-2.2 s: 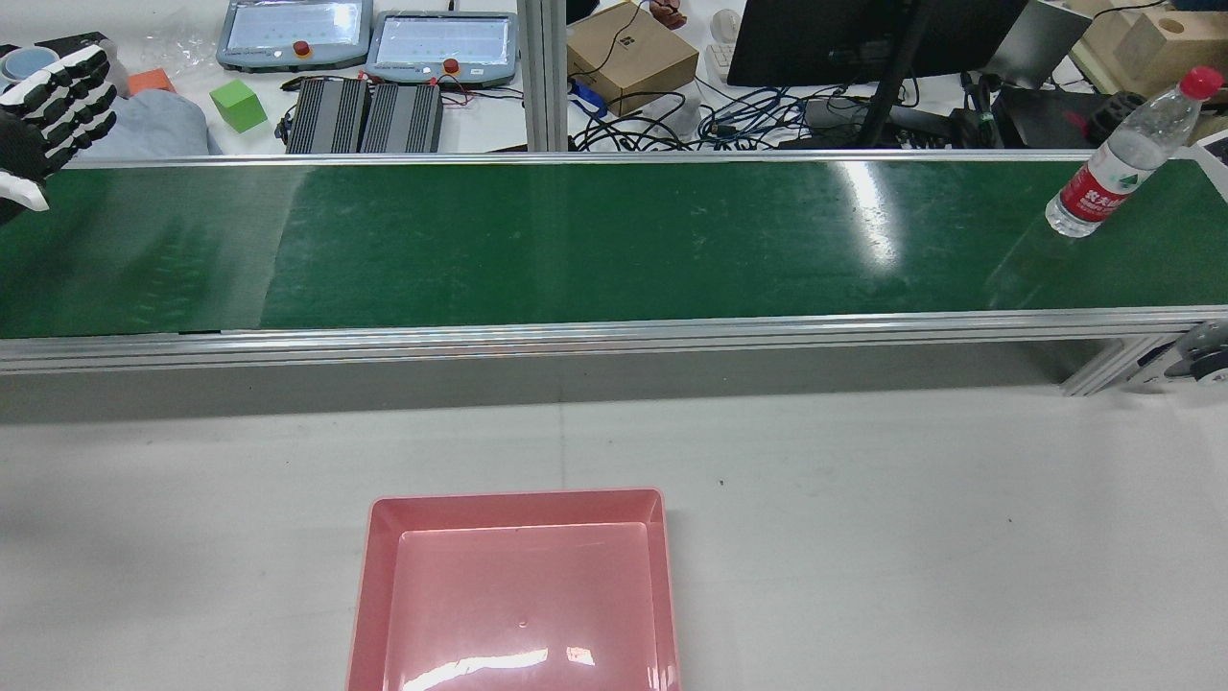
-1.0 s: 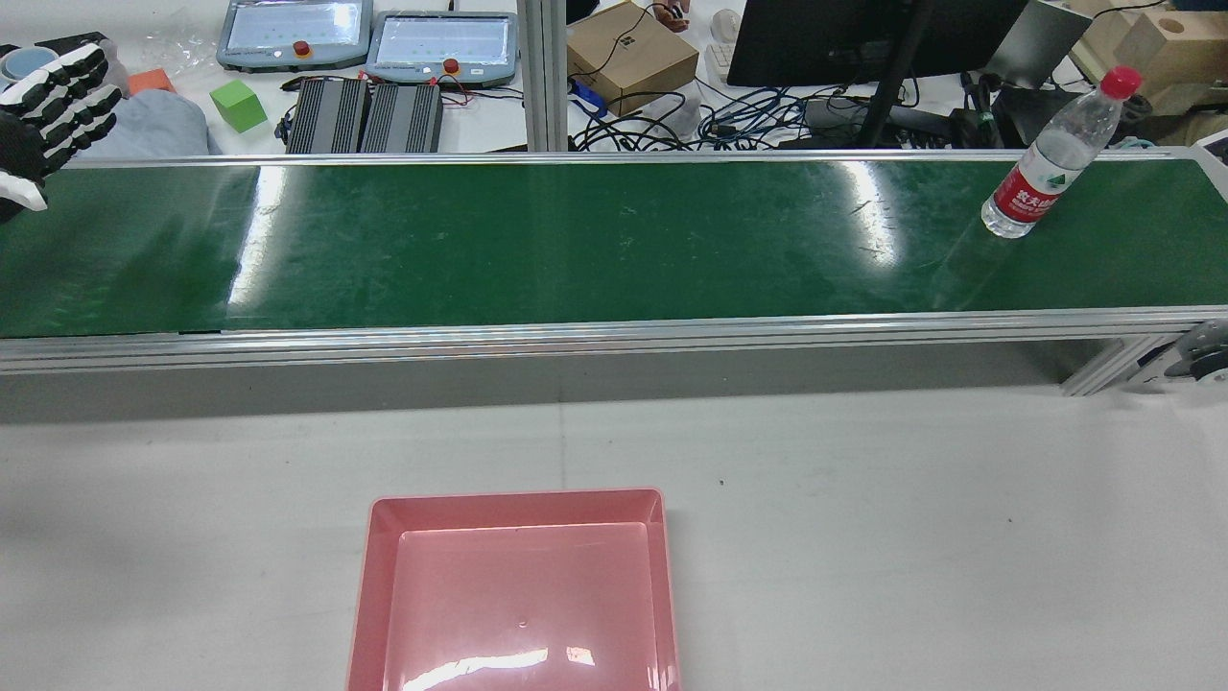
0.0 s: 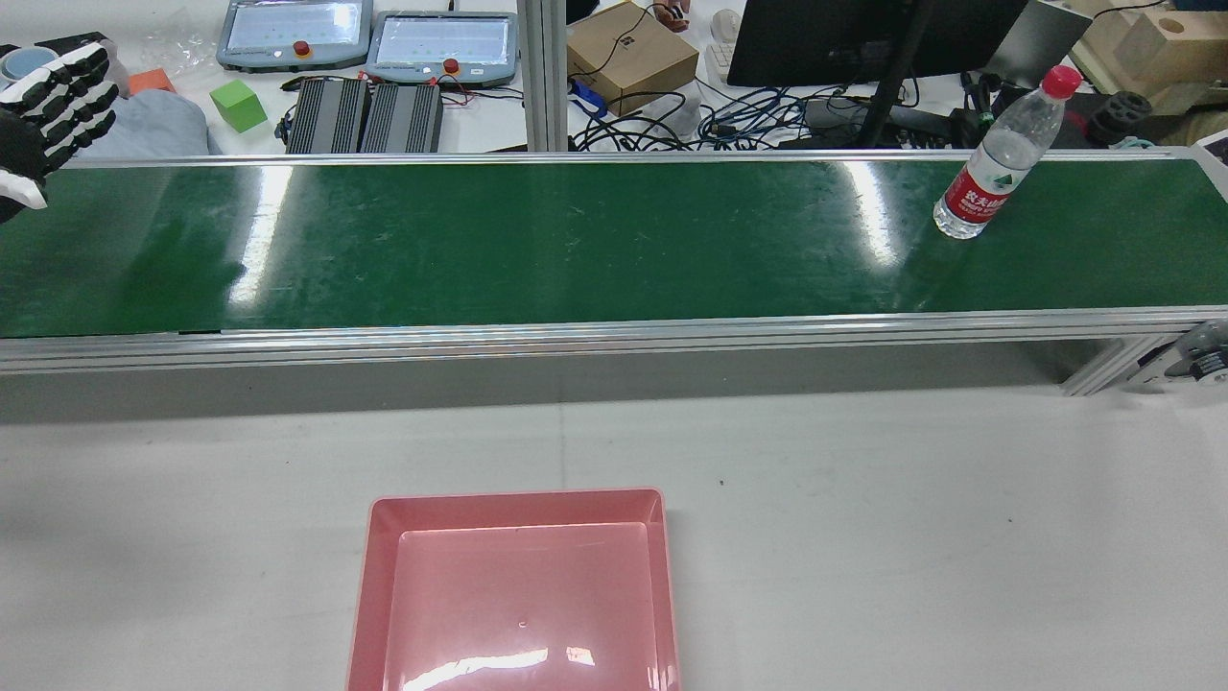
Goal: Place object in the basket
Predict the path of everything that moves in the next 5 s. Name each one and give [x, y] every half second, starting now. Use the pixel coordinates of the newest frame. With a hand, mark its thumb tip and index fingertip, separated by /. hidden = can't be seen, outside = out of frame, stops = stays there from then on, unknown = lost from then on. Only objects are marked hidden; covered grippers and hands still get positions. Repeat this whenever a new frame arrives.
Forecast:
clear water bottle with red cap and label: [1004, 157] [976, 157] [948, 157] [920, 157] [890, 157] [861, 157] [831, 157] [802, 157] [773, 157] [745, 157] [715, 157]

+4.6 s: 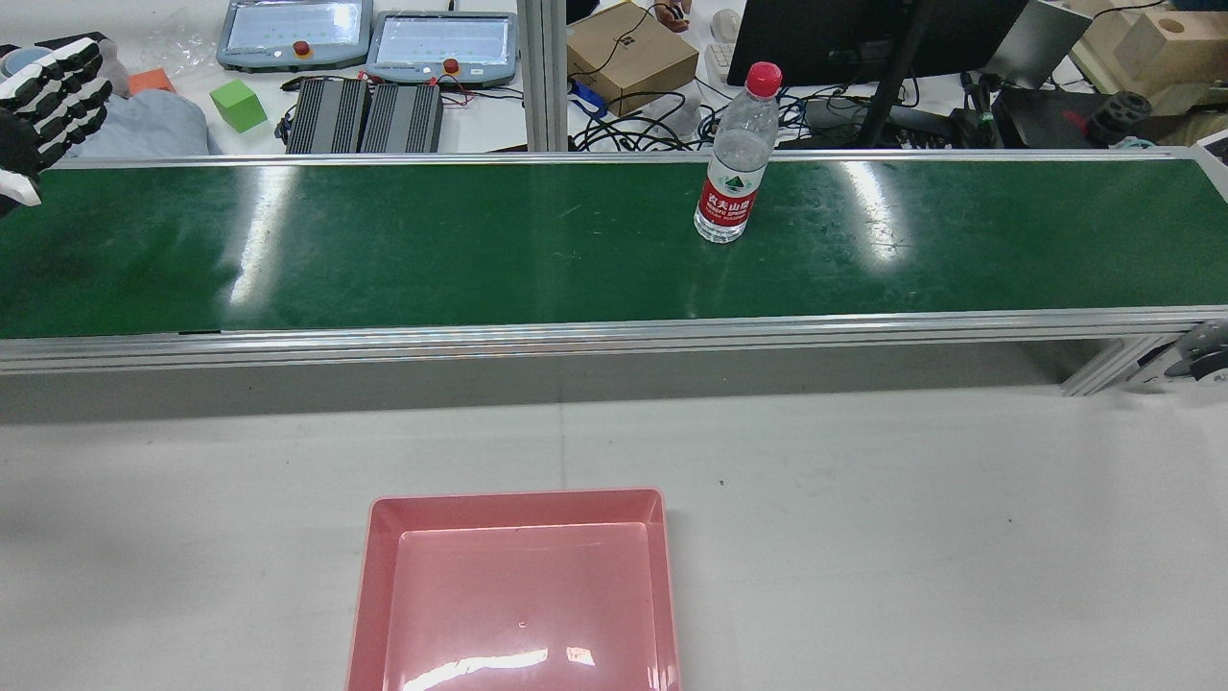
clear water bottle with red cap and label: [737, 157] [705, 157] [676, 157] [647, 157] [619, 157] [588, 157] [555, 157] [524, 157] [493, 157] [461, 157] [429, 157]
five-fingered robot hand: [38, 202]/[94, 40] [38, 202]/[94, 38] [40, 200]/[96, 39] [89, 203]/[147, 50] [133, 201]/[188, 55] [201, 179]/[233, 32] [253, 201]/[259, 47] [292, 218]/[290, 65] [312, 218]/[324, 73] [330, 211]/[343, 64] [344, 209]/[352, 60]

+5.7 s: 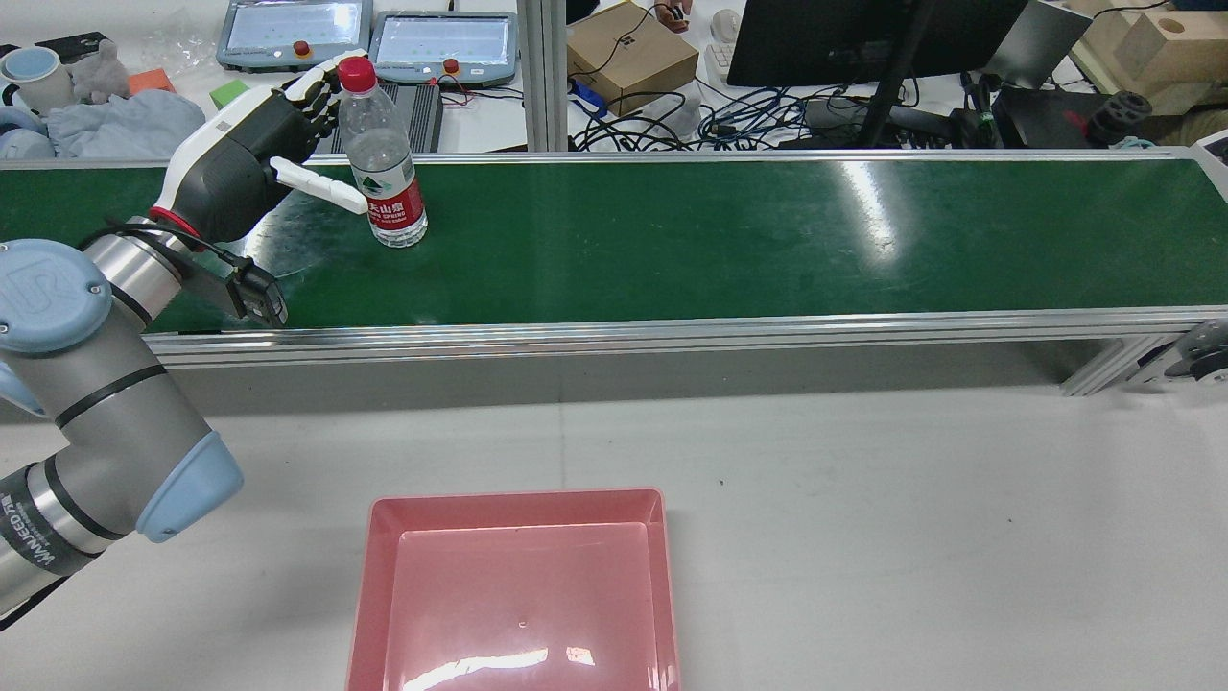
clear water bottle with red cap and label: [380, 157] [351, 155] [348, 142] [345, 130] [377, 161] [461, 268] [476, 335] [430, 374] [442, 458] [483, 574] [517, 606]
five-fingered robot hand: [365, 207]/[365, 54] [380, 197]/[382, 54] [377, 173]/[386, 66] [374, 149]/[390, 78] [407, 175]/[429, 130] [490, 288]/[517, 245] [502, 364]/[532, 322] [480, 398]/[493, 357] [461, 410]/[509, 313] [420, 425]/[549, 249] [418, 426]/[554, 257]

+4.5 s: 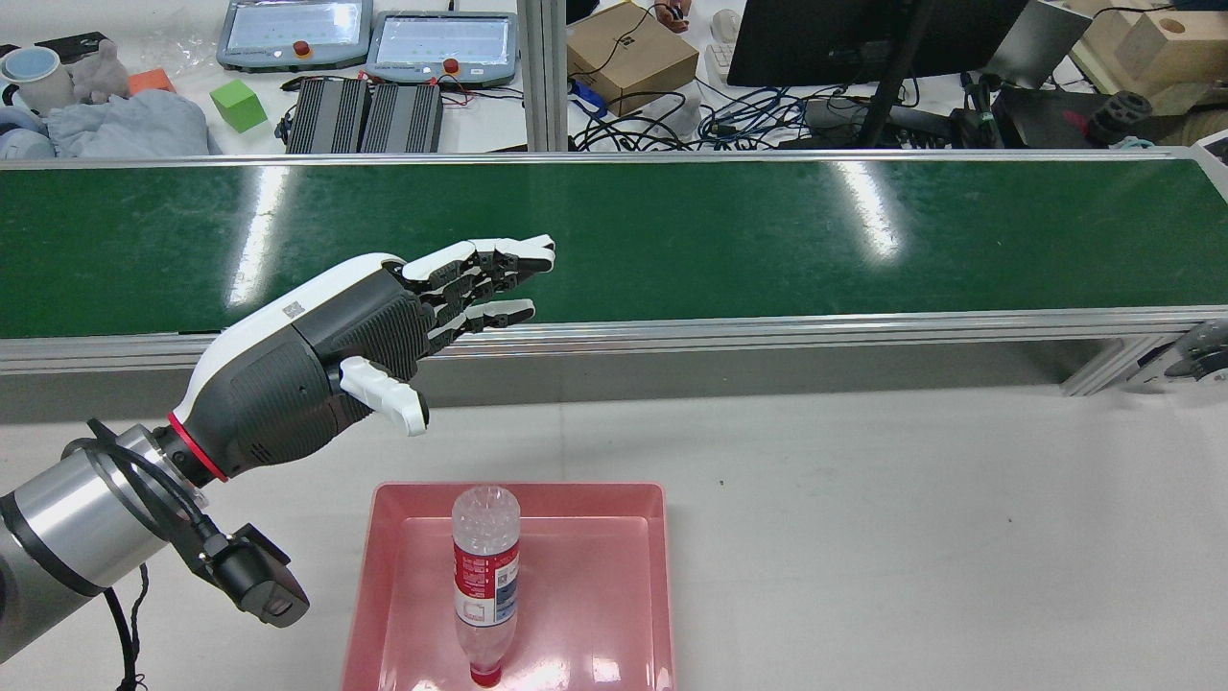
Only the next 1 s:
clear water bottle with red cap and label: [485, 580] [518, 607] [518, 607]

